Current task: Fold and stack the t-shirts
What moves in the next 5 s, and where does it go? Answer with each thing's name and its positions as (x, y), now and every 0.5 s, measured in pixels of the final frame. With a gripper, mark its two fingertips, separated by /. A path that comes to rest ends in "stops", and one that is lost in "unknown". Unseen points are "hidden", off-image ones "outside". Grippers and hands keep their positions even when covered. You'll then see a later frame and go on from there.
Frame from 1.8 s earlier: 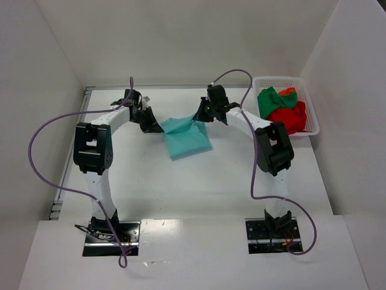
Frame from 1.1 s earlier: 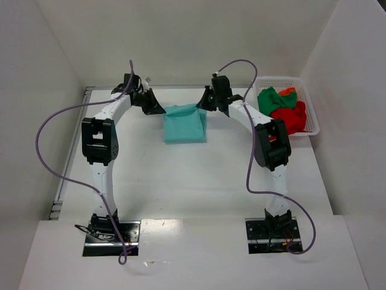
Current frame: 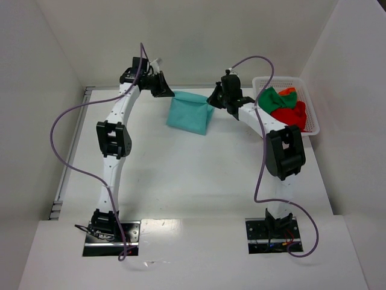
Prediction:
teal t-shirt: (190, 113) (195, 114) (198, 115) (198, 115) (196, 117) (194, 137) (190, 158) (186, 167) stops
robot's left gripper: (173, 95)/(173, 95) (169, 99)/(178, 96) (165, 99)/(177, 96) (175, 124)/(186, 123) (178, 130)/(178, 130) (177, 154)/(177, 154) (173, 188)/(178, 188) (166, 160)/(180, 155) (163, 153)/(173, 149) (168, 152)/(172, 150) (170, 152)/(170, 152)
robot's right gripper: (209, 100)/(209, 100) (217, 101)/(217, 101) (211, 99)/(226, 105) (209, 117)/(224, 124) (207, 121)/(216, 125) (203, 133)/(213, 137) (205, 144)/(216, 148) (204, 148)/(216, 151) (203, 143)/(214, 146) (204, 145)/(209, 146) (204, 144)/(204, 144)

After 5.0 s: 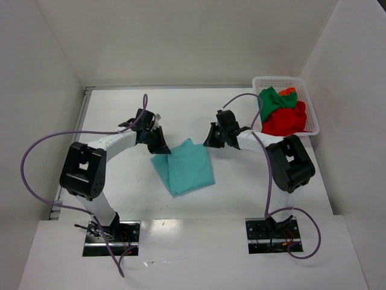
teal t-shirt: (185, 168) (183, 169) (182, 169) (182, 169) (182, 169) (182, 170) (182, 170) (179, 169) stops
robot's left gripper: (170, 152)/(170, 152) (167, 154)/(167, 154) (161, 159)/(161, 159) (154, 165)/(159, 161) (149, 145)/(154, 142) (167, 149)/(167, 149) (166, 164)/(166, 164) (158, 166)/(160, 165) (155, 147)/(165, 142) (152, 165)/(154, 164) (152, 168)/(153, 167)
robot's right gripper: (204, 144)/(204, 144) (200, 140)/(200, 140) (191, 132)/(191, 132) (188, 136)/(189, 136) (187, 137)/(188, 137) (178, 148)/(178, 148) (178, 148)/(178, 148) (181, 146)/(181, 146) (180, 141)/(185, 142) (176, 142)/(184, 142) (177, 148)/(183, 148)

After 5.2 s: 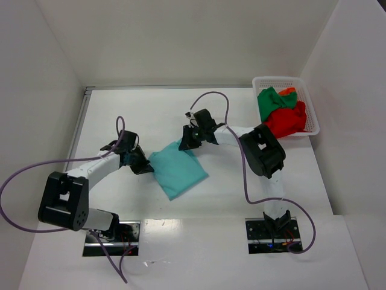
teal t-shirt: (177, 170) (179, 168) (182, 166) (186, 164) (189, 163) (189, 164) (189, 164) (189, 164) (189, 164) (186, 160) (166, 140)
robot's left gripper: (153, 170)/(153, 170) (152, 168)/(152, 168) (154, 162)/(156, 161) (156, 159)/(168, 154) (158, 161)/(170, 156) (161, 158)/(172, 153) (160, 162)/(173, 156) (165, 162)/(180, 158) (171, 159)/(182, 156) (174, 159)/(174, 159) (150, 134)/(150, 134)
robot's right gripper: (179, 149)/(180, 149) (182, 147)/(182, 147) (193, 149)/(193, 149) (198, 142)/(198, 142) (204, 148)/(204, 148) (205, 149)/(205, 149) (206, 149)/(206, 149) (206, 150)/(206, 150) (206, 152)/(206, 152) (205, 151)/(207, 152) (204, 122)/(220, 127)

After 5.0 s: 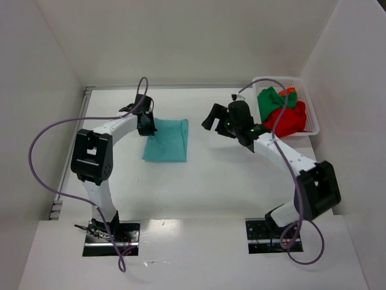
teal t-shirt: (166, 141) (138, 123) (116, 109) (108, 106) stops
robot's left gripper: (152, 135)/(152, 135) (123, 119)/(123, 119) (104, 97)/(104, 97) (83, 99)/(100, 97) (86, 84)/(104, 79) (121, 117)/(139, 112) (128, 117)/(142, 109) (140, 111)/(153, 104) (175, 114)/(188, 116) (187, 115)/(199, 120) (186, 123)/(198, 128)
robot's right gripper: (203, 124)/(219, 130) (215, 120)/(233, 126) (218, 123)/(235, 131) (220, 121)/(237, 130) (222, 123)/(238, 131) (221, 116)/(239, 122) (215, 99)/(233, 104) (239, 95)/(256, 103) (269, 98)/(286, 108) (273, 99)/(290, 107) (281, 104)/(283, 105)

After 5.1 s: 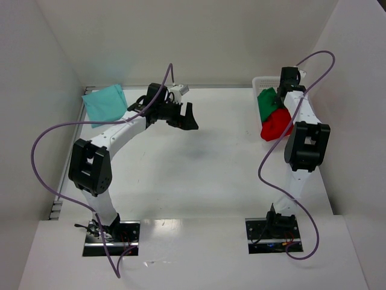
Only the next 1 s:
robot's right gripper: (283, 104)/(283, 104) (292, 83)/(293, 83) (281, 86)/(299, 93)

